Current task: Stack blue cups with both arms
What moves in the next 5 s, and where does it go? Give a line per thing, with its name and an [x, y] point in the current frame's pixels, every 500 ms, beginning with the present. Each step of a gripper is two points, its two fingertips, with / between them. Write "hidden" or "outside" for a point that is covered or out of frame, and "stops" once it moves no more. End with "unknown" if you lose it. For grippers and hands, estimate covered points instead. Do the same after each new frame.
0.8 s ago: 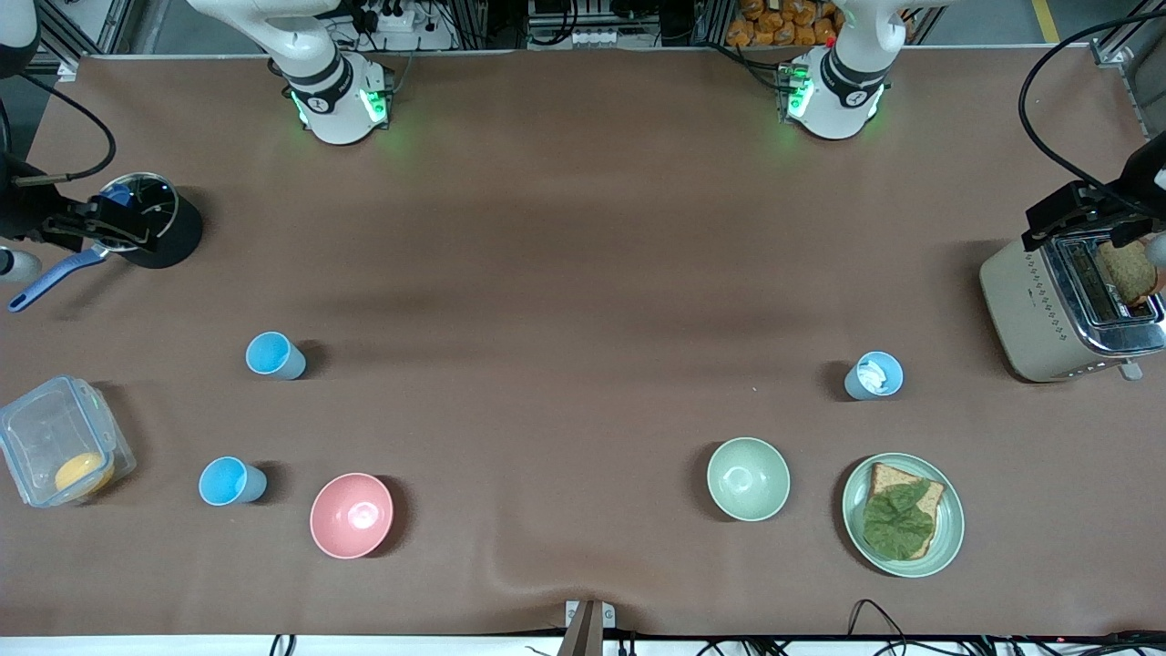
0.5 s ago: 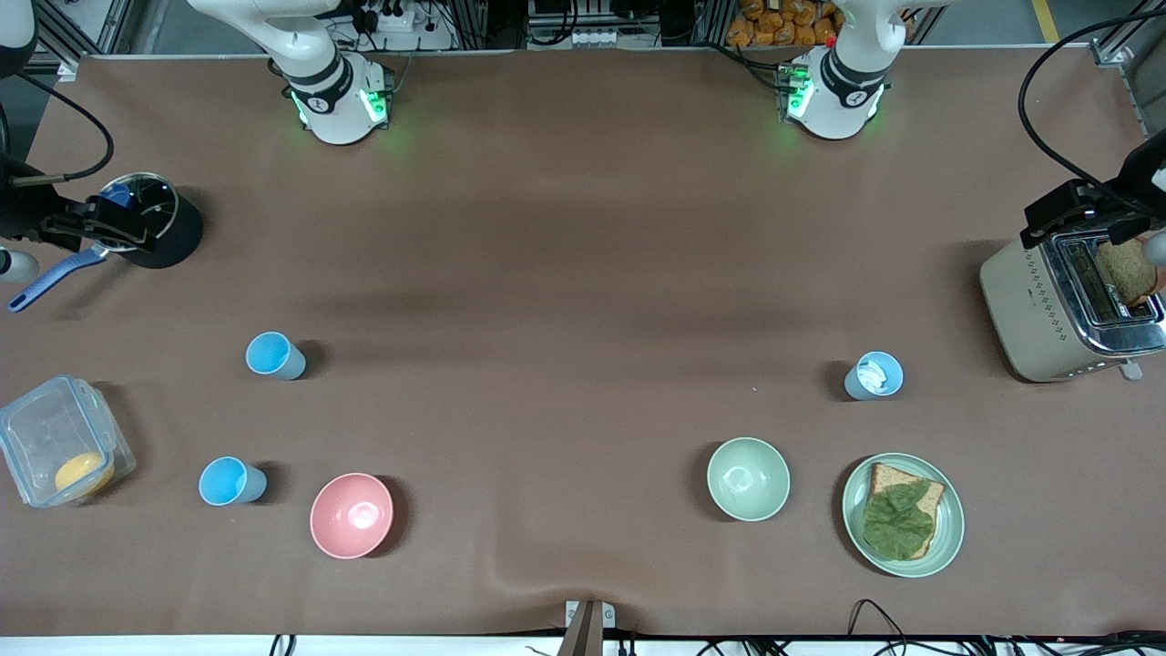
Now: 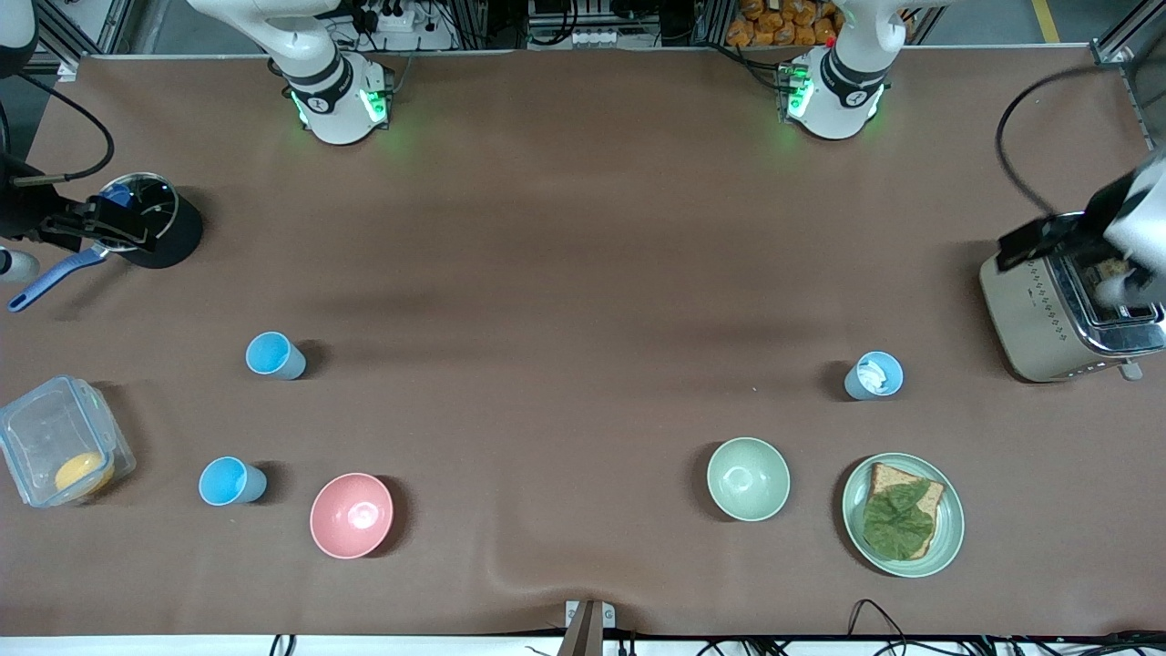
blue cup: [275, 355] [275, 355] [275, 355] [275, 355] [277, 356] [275, 358] [266, 343] [297, 327] [336, 317] [366, 311] [451, 301]
pale blue cup with white inside: [874, 375] [874, 375] [874, 375] [874, 375] [832, 370] [706, 336] [607, 308] [586, 308] stops
robot's left gripper: [1000, 269]/[1074, 265] [928, 340]/[986, 336] [889, 360]/[938, 357] [876, 374]/[908, 372] [854, 376]/[856, 376] [719, 341]/[721, 341] [606, 297]/[608, 297] [597, 311]/[599, 310] [592, 328]/[627, 316] [686, 332]/[743, 313] [877, 337]/[945, 322]
robot's right gripper: [84, 246]/[152, 246] [105, 261]/[171, 262] [165, 334]/[219, 338] [209, 352]/[258, 356] [245, 356]/[280, 358] [266, 360]/[269, 360] [242, 355]/[244, 354] [275, 329]/[277, 328] [324, 323]/[326, 322] [336, 320]/[338, 319] [450, 301]/[453, 300]

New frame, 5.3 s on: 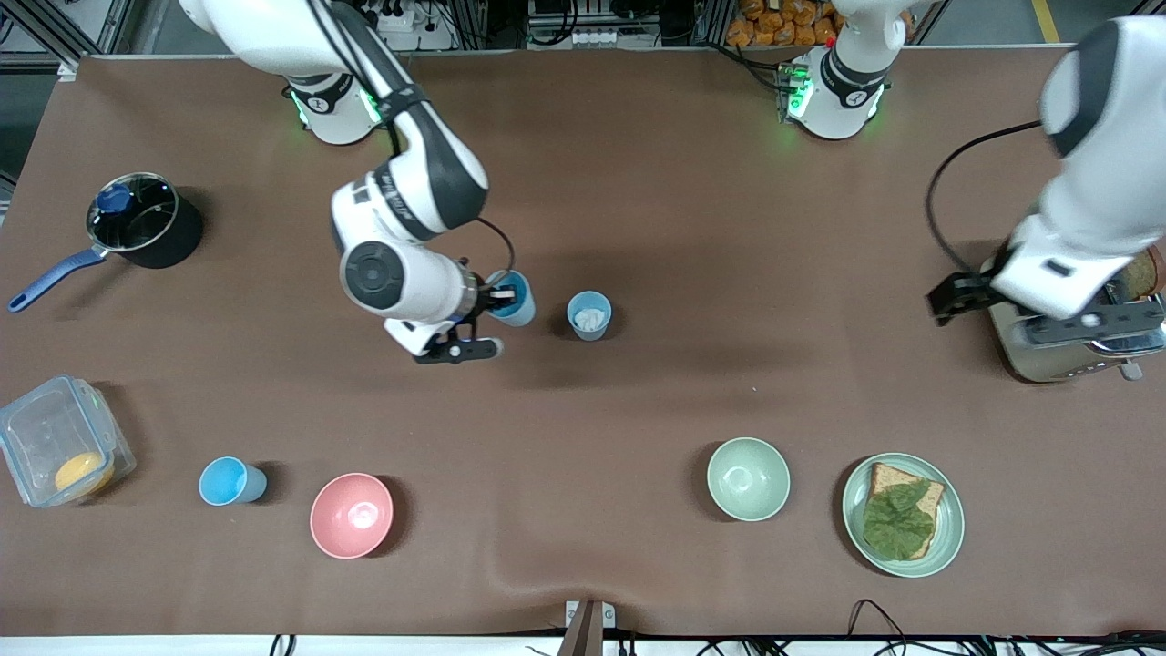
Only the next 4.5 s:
blue cup: [510, 297] [561, 296] [581, 299] stops
robot's left gripper: [943, 319]/[1016, 309] [1032, 279]/[1112, 274] [1023, 262]/[1104, 260] [1030, 249]/[1112, 246] [1026, 236]/[1107, 234] [1012, 233]/[1090, 232] [1010, 231]/[1089, 230] [1012, 231]/[1090, 230] stops
robot's right gripper: [496, 303]/[498, 303] [549, 301]/[551, 301] [563, 303]/[565, 303] [572, 302]/[574, 301] [567, 306]/[584, 305] [528, 316]/[579, 315] [395, 346]/[451, 344] [256, 363]/[313, 356] [187, 325]/[249, 320] [101, 258]/[168, 257]

